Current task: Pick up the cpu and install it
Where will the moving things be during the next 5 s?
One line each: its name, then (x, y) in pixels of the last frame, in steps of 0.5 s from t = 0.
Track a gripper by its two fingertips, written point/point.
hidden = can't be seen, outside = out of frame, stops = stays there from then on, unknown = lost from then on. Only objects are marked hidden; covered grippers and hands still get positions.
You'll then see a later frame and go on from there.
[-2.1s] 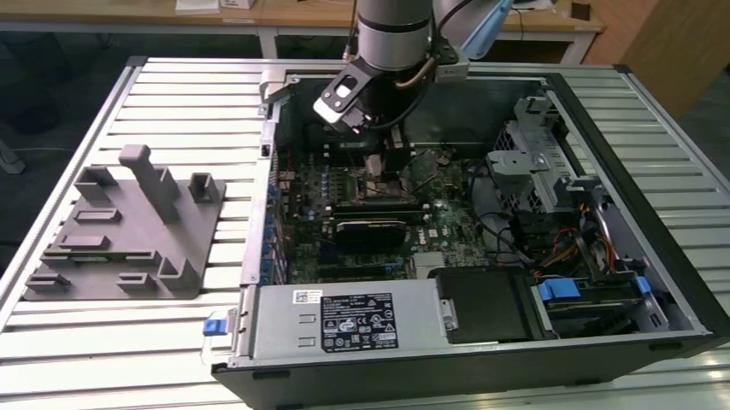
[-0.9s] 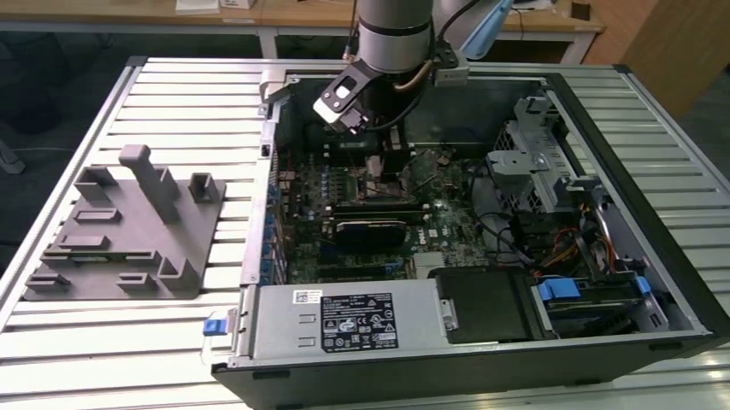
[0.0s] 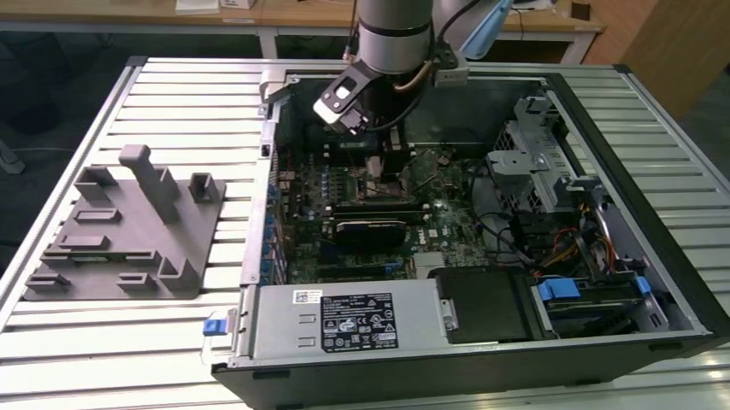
square silver CPU: (383, 165) (383, 167) (383, 170) (382, 172) (382, 174) (382, 175) stops
gripper: (387, 181)/(383, 159) (386, 183)/(383, 162) (386, 187)/(382, 166) (386, 188)/(382, 167) (385, 188)/(382, 167) (385, 190)/(381, 169) (385, 188)/(381, 167) (384, 189)/(381, 168) stops

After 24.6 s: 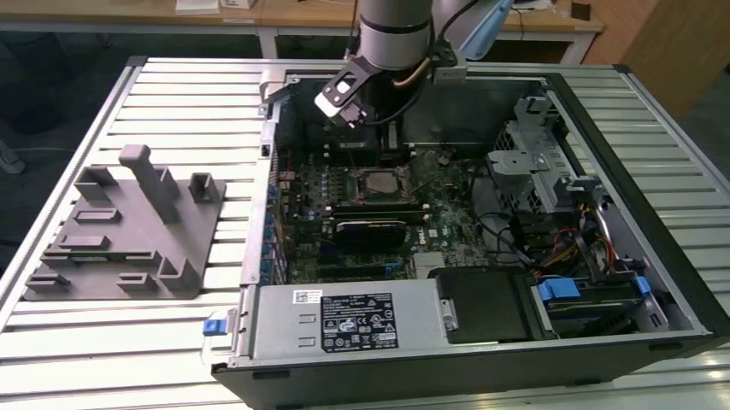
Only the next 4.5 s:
gripper: (384, 166)/(384, 166) (385, 162)/(385, 161) (385, 161)/(385, 160) (385, 160)/(385, 160) (385, 159)/(385, 158) (386, 156)/(386, 155) (386, 152)/(386, 152) stops

